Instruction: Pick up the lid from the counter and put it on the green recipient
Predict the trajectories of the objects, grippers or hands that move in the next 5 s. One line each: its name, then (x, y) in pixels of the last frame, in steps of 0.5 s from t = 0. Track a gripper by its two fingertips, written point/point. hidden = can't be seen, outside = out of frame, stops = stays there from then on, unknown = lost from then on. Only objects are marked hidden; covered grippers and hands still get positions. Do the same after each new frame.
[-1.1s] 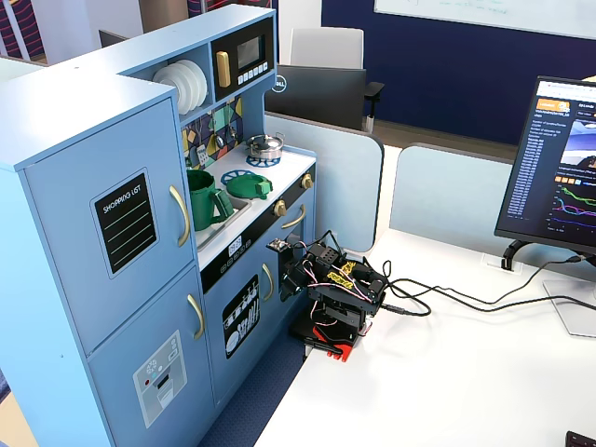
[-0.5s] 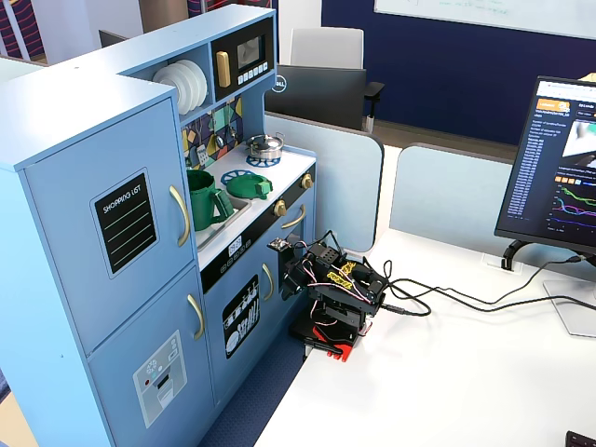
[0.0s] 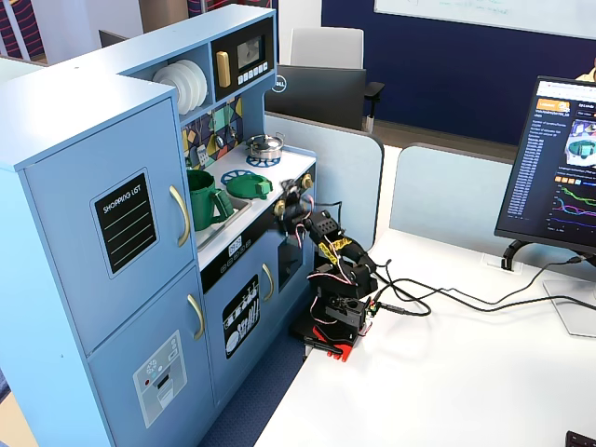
green lid: (249, 186) (249, 186) (249, 186) (241, 173) (227, 156) (207, 159) (199, 172) (198, 178) stops
black robot gripper: (267, 232)/(270, 228) (253, 198)/(262, 190) (246, 194)/(257, 185) (242, 180)/(252, 171) (235, 162)/(243, 154) (216, 164)/(224, 156) (206, 175)/(214, 167) (201, 179)/(210, 169) (198, 176)/(214, 162) (234, 209)/(251, 195) (269, 272)/(275, 266)

